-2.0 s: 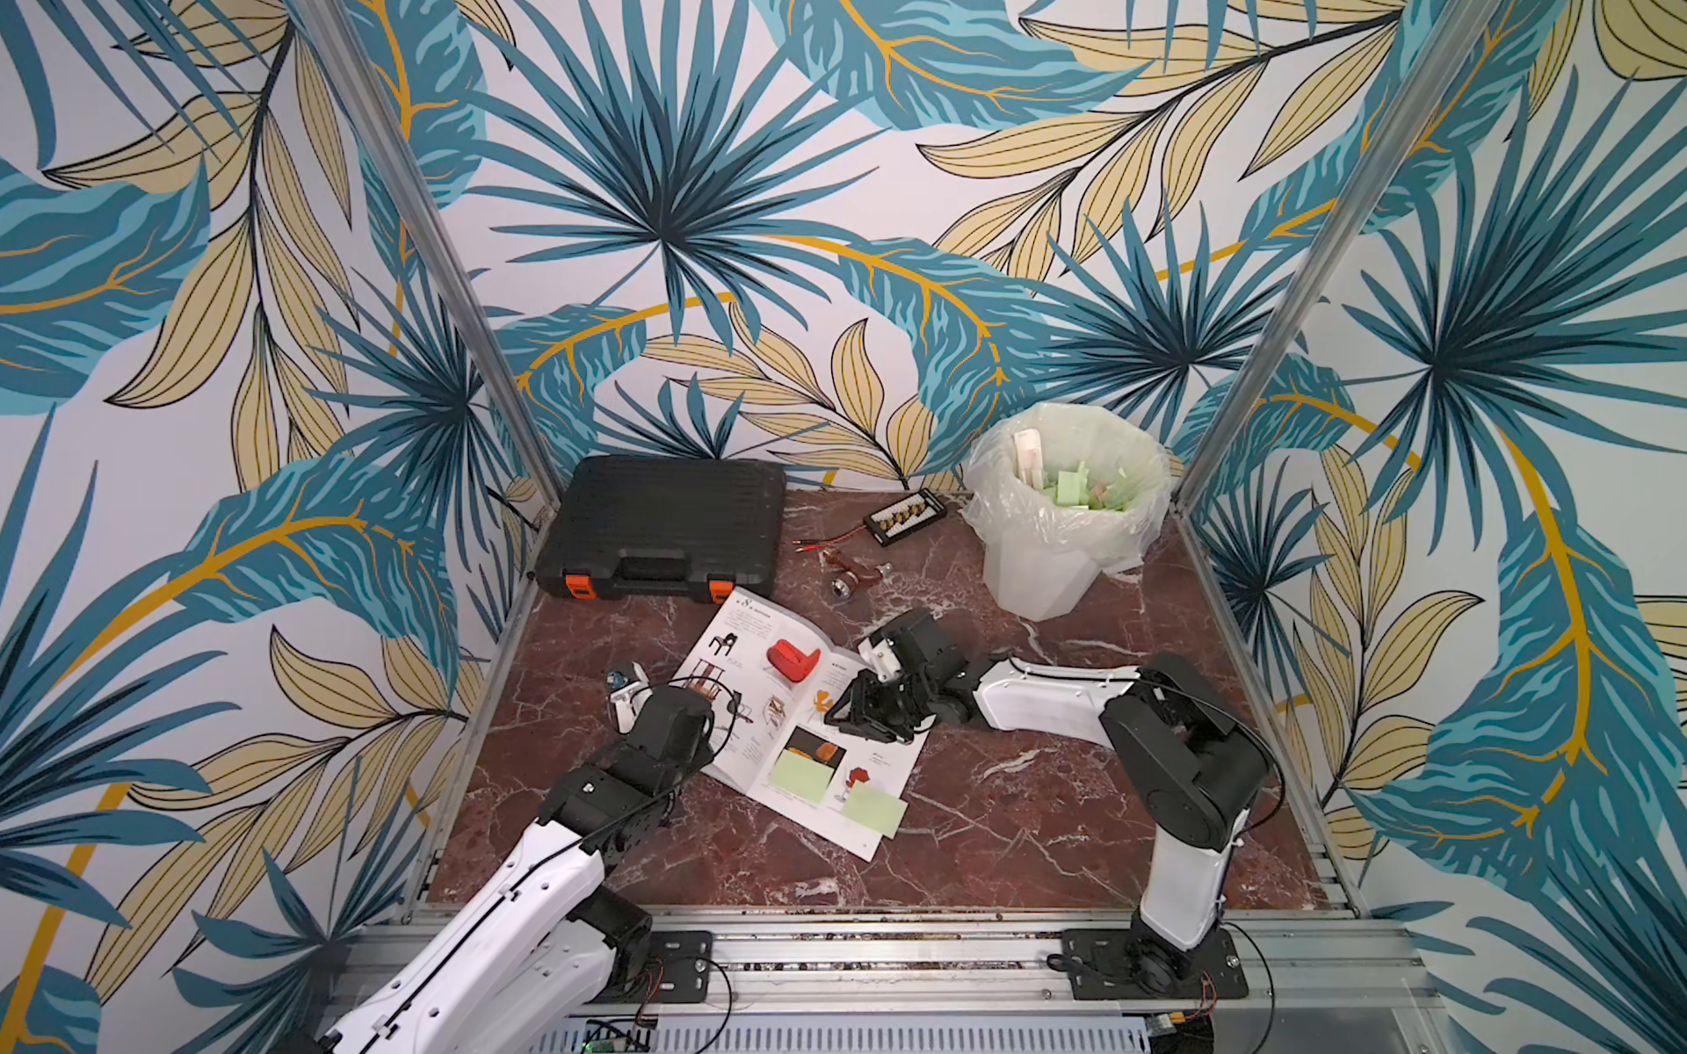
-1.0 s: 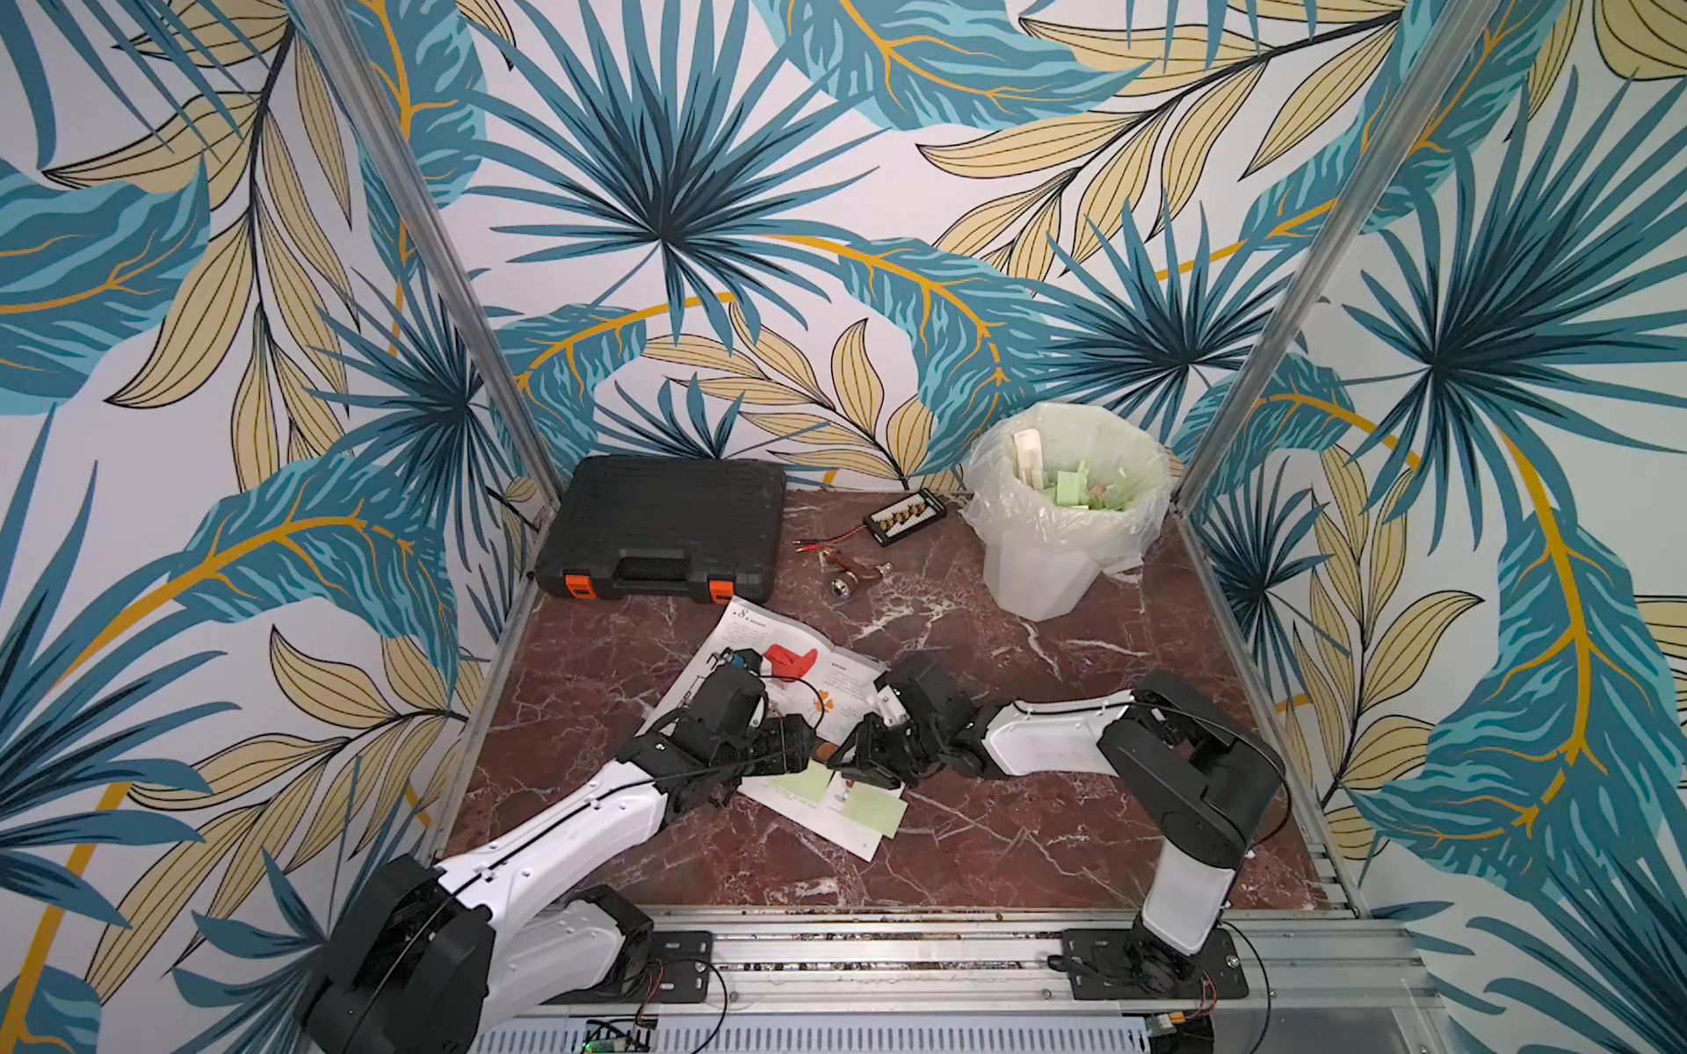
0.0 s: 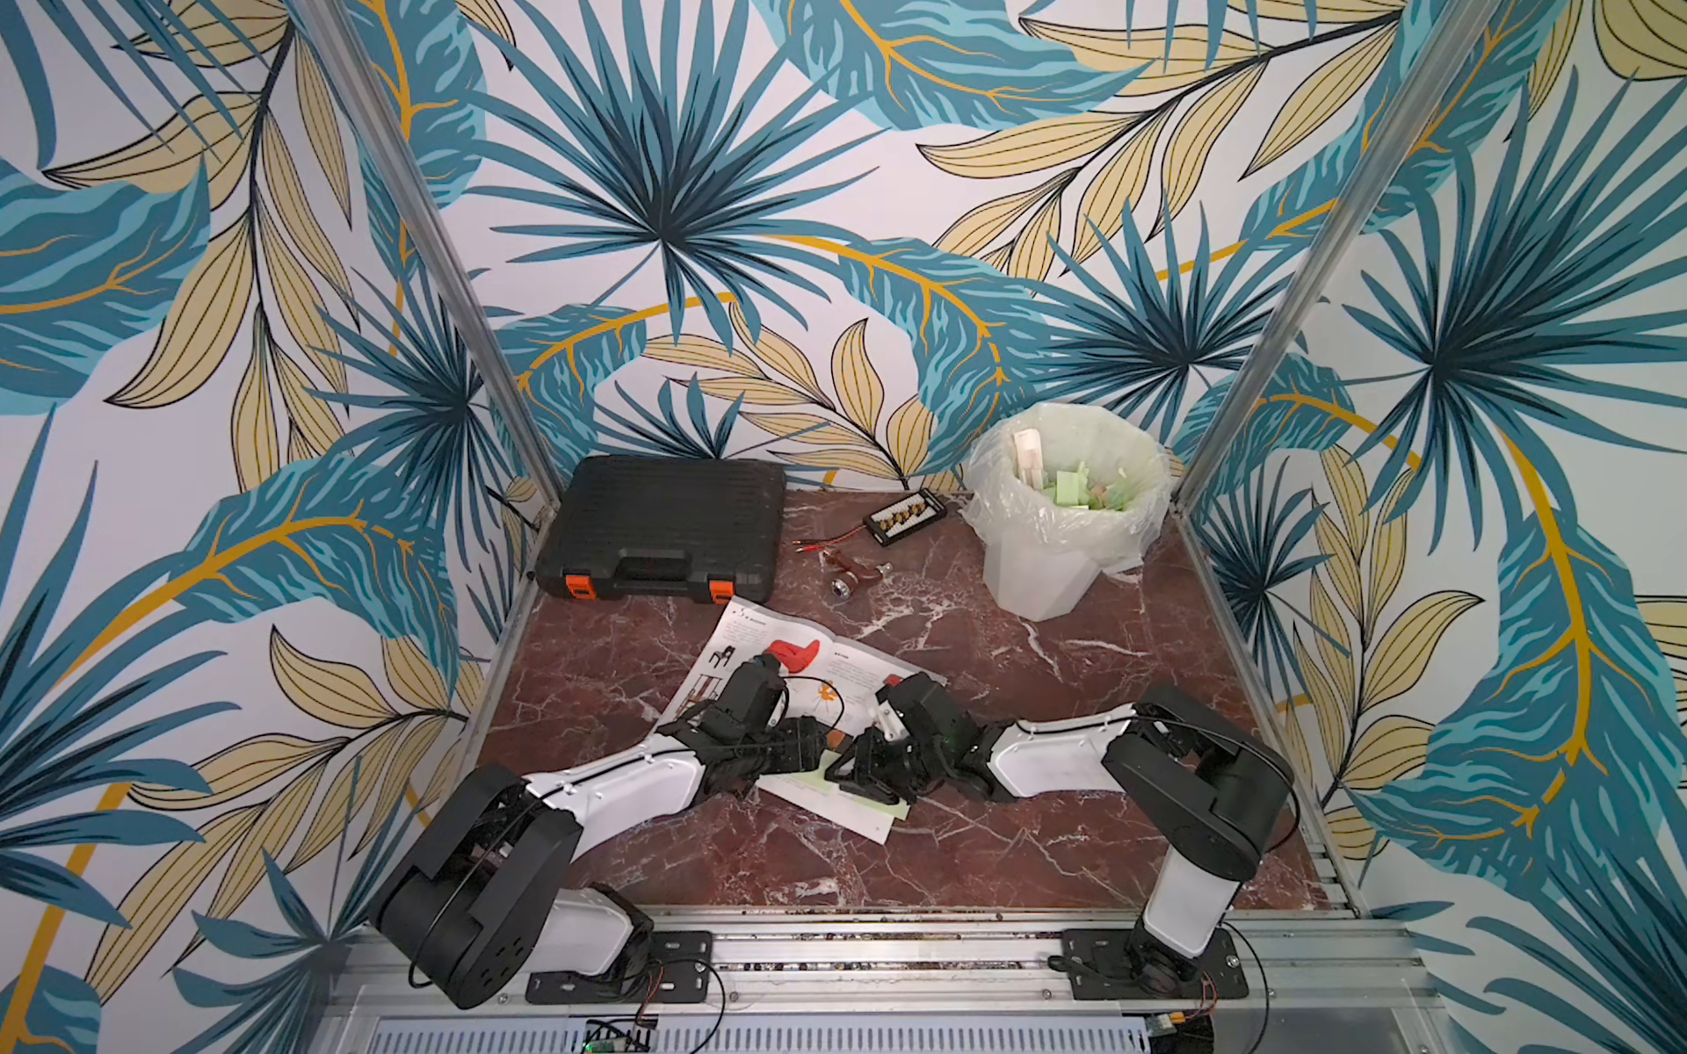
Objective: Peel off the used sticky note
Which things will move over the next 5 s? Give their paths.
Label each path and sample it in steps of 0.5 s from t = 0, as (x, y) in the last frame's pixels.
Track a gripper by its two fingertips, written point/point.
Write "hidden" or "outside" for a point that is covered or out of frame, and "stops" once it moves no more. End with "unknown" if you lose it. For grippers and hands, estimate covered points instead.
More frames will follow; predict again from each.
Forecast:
green sticky note: (812, 769) (812, 767) (812, 765) (812, 760) (816, 757) (826, 756) (836, 756) (840, 756) (865, 728) (931, 641) (993, 507)
robot's left gripper: (780, 746)/(824, 742) (781, 745)/(825, 741) (782, 743)/(825, 739) (782, 739)/(825, 734) (782, 738)/(824, 734) (787, 741)/(829, 736) (791, 742)/(833, 737) (792, 739)/(833, 734) (783, 739)/(825, 734) (770, 738)/(820, 733) (806, 759)/(855, 762)
robot's right gripper: (826, 775)/(840, 784) (829, 771)/(843, 779) (816, 762)/(830, 770) (811, 757)/(824, 765) (817, 754)/(817, 754) (826, 755)/(826, 755) (839, 757)/(840, 757) (847, 765)/(848, 765) (869, 738)/(870, 739) (943, 653)/(943, 653) (1014, 504)/(1014, 504)

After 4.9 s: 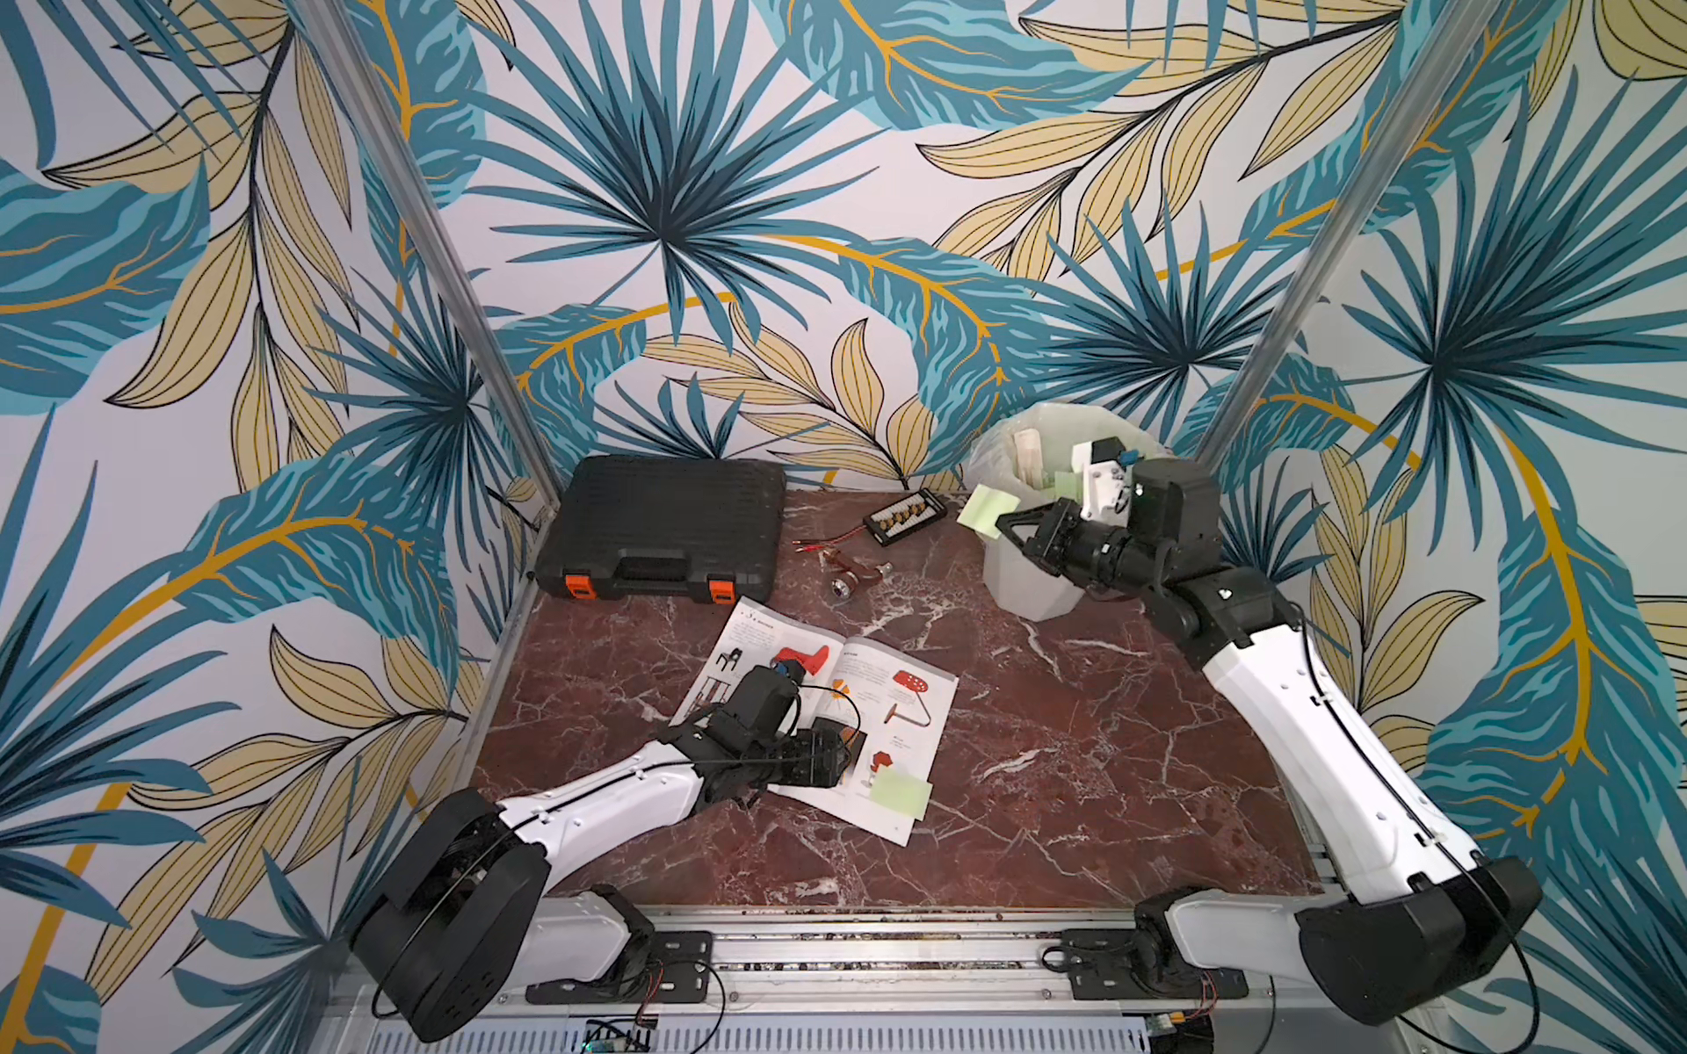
green sticky note: (988, 511) (1026, 480) (1042, 483) stops
green sticky note: (902, 793) (911, 783) (916, 778) (921, 772) (924, 766) (925, 764) (925, 764) (927, 762) stops
robot's left gripper: (801, 756)/(851, 758) (825, 759)/(873, 762) (827, 757)/(875, 760) (833, 753)/(876, 755) stops
robot's right gripper: (1000, 522)/(1001, 522) (1069, 461)/(1072, 465) (1079, 456)/(1097, 468) (1078, 532)/(1095, 545) (1021, 674)/(1035, 686) (967, 763)/(981, 775) (946, 767)/(958, 780) (942, 762)/(948, 769) (949, 758)/(949, 759) stops

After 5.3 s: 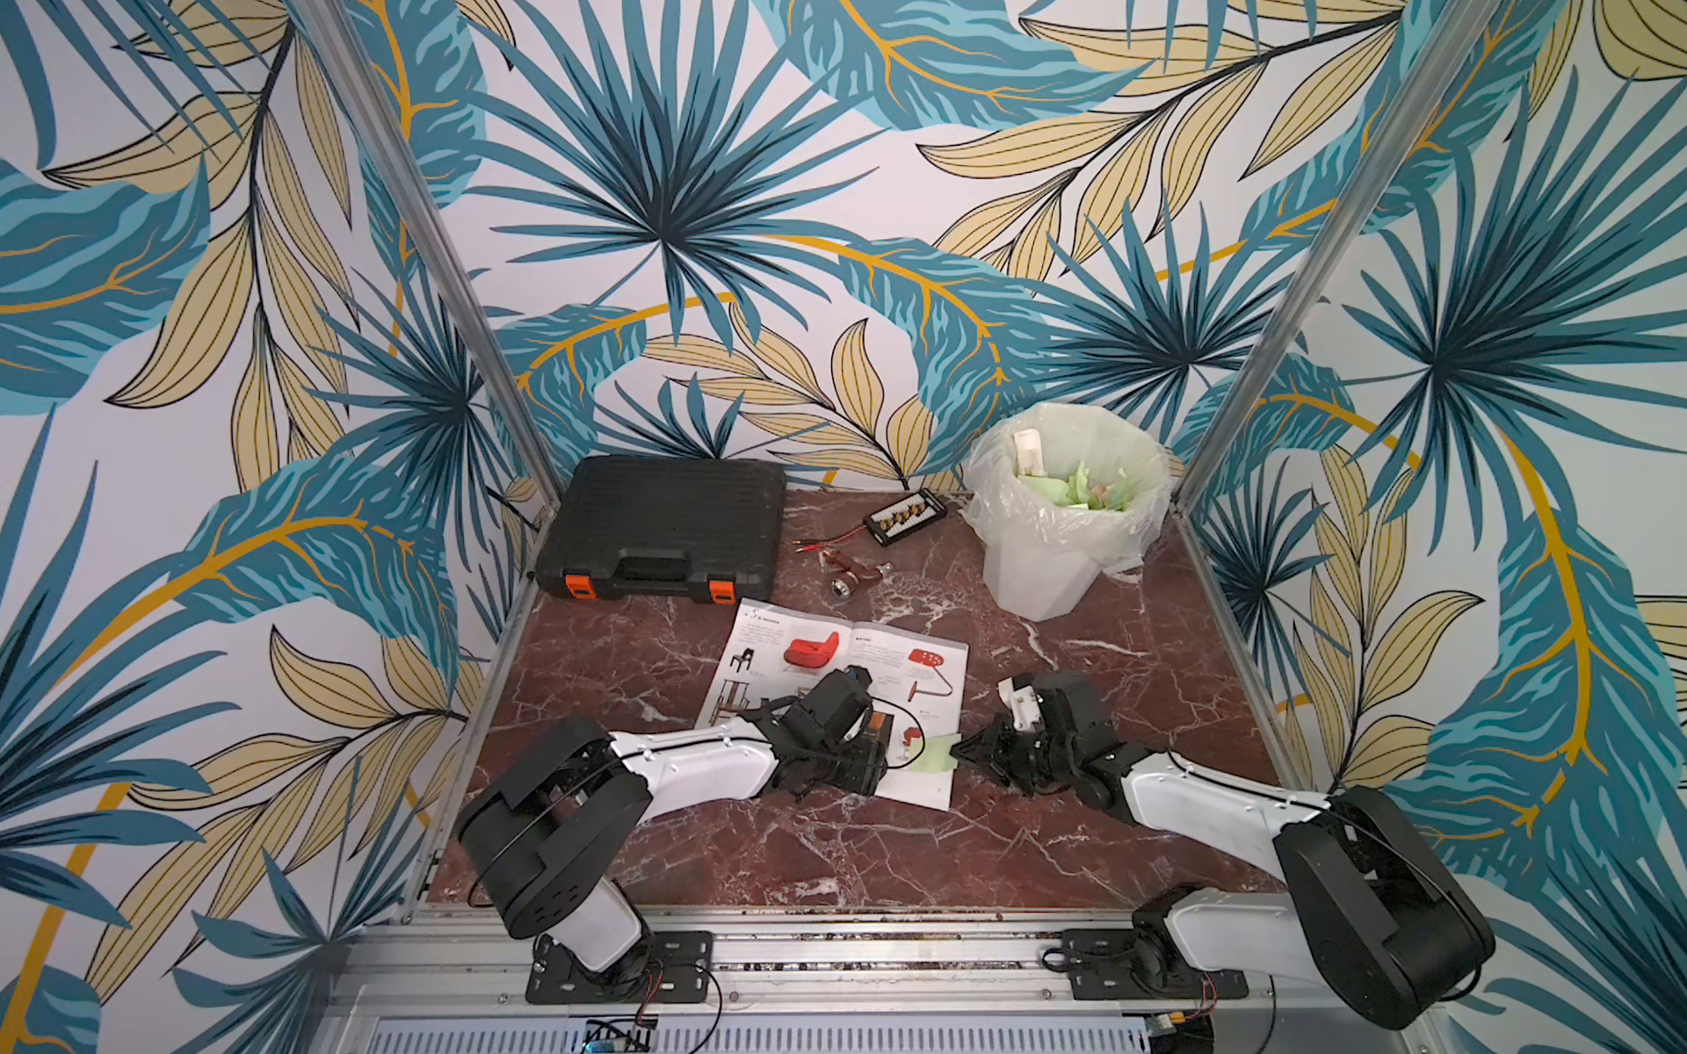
green sticky note: (936, 754) (938, 746) (937, 737) (944, 744) (954, 751) (958, 751) (960, 752) (965, 730) (1015, 598) (1068, 481) (1089, 469)
robot's left gripper: (849, 759)/(886, 770) (887, 762)/(916, 774) (898, 757)/(912, 762) (889, 764)/(914, 774) (929, 714)/(952, 719) stops
robot's right gripper: (953, 752)/(953, 752) (948, 745)/(948, 745) (944, 736)/(944, 736) (956, 750)/(956, 751) (959, 756)/(959, 756) (962, 752)/(962, 752) (973, 767)/(973, 767) (980, 739)/(981, 740) (1025, 623)/(1025, 623) (1092, 466)/(1093, 467) (1094, 442)/(1099, 447)

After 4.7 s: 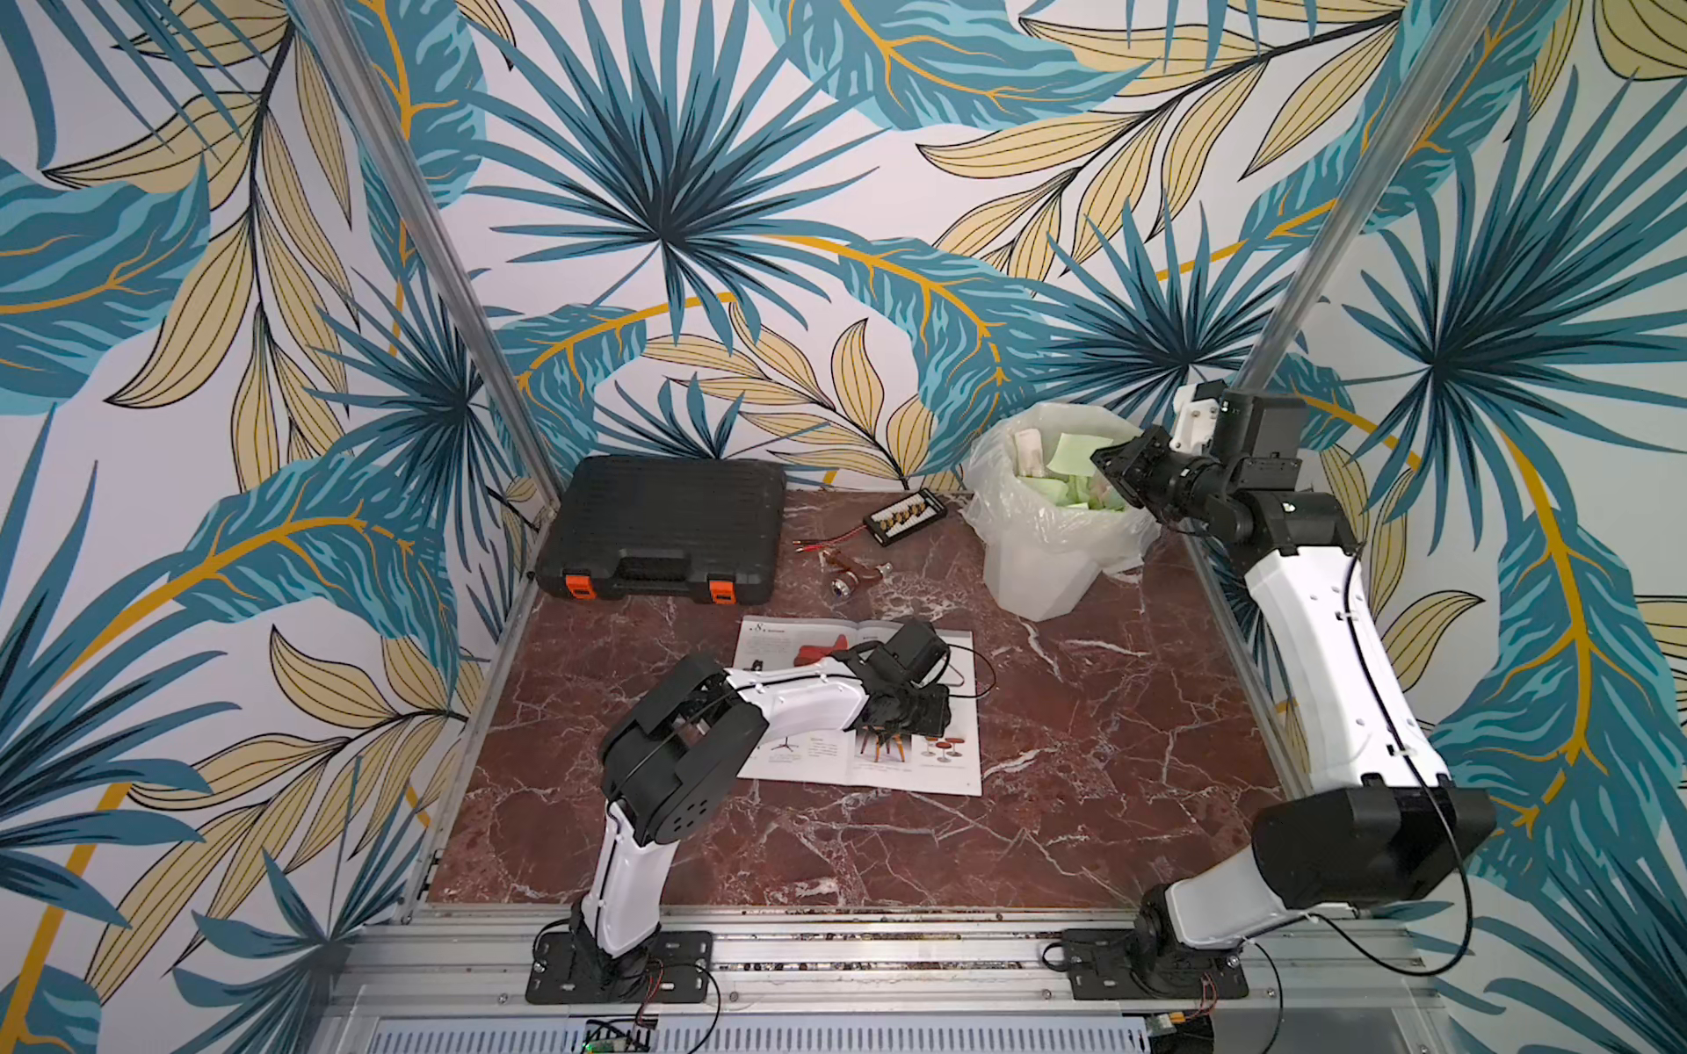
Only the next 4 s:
robot's left gripper: (924, 716)/(950, 719) (918, 717)/(951, 722) (919, 688)/(968, 697) (869, 638)/(936, 653) (683, 640)/(765, 639) (586, 687)/(664, 669) (607, 660)/(677, 653) (632, 631)/(698, 632) (636, 628)/(702, 630)
robot's right gripper: (1096, 456)/(1096, 456) (1089, 442)/(1102, 456) (1101, 437)/(1121, 454) (1124, 488)/(1155, 507) (1137, 626)/(1201, 652) (1140, 660)/(1209, 689) (1118, 644)/(1186, 664) (1076, 624)/(1142, 626) (1051, 629)/(1113, 627)

